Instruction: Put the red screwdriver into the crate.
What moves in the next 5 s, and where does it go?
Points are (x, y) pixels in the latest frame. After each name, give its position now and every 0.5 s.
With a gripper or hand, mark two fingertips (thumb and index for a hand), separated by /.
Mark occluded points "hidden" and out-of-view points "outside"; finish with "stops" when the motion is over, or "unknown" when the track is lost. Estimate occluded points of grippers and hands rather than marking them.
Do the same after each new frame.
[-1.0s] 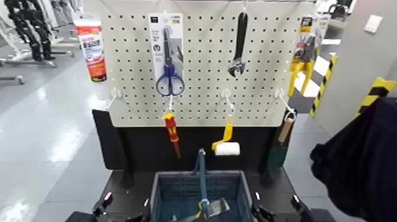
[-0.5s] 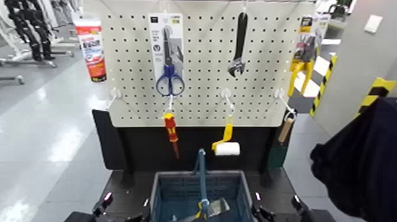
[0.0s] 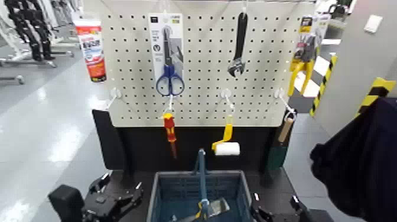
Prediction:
red screwdriver: (171, 132) (172, 132) (172, 132) (171, 132) (171, 132) (171, 132) (173, 133) (173, 133) (175, 131) (175, 135) (170, 142)
robot's left gripper: (109, 179)/(141, 187) (112, 153)/(140, 165) (131, 140)/(155, 153) (147, 132)/(169, 146) (156, 127)/(178, 141) (169, 127)/(181, 134) (178, 128)/(180, 130) (178, 127)/(180, 128) (180, 125)/(183, 126) (180, 129)/(183, 131) (175, 136)/(178, 138)

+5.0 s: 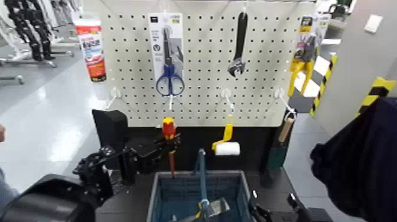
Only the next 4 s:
red screwdriver: (170, 142) (168, 154) (170, 170) (178, 183) (181, 193) (175, 201) (173, 206) (176, 208) (178, 211)
human hand: (4, 129)/(2, 138) (9, 128)/(7, 136) (9, 128)/(7, 136) (9, 128)/(7, 137) (9, 128)/(7, 137) (10, 128)/(8, 137) (13, 128)/(11, 137) (19, 127)/(16, 136) (24, 126)/(22, 135)
robot's left gripper: (175, 136)/(178, 138) (174, 149)/(177, 150) (176, 165)/(178, 166) (186, 179)/(189, 179) (181, 180)/(192, 184) (169, 171)/(189, 179) (151, 154)/(176, 164) (130, 162)/(161, 171) (120, 180)/(154, 188)

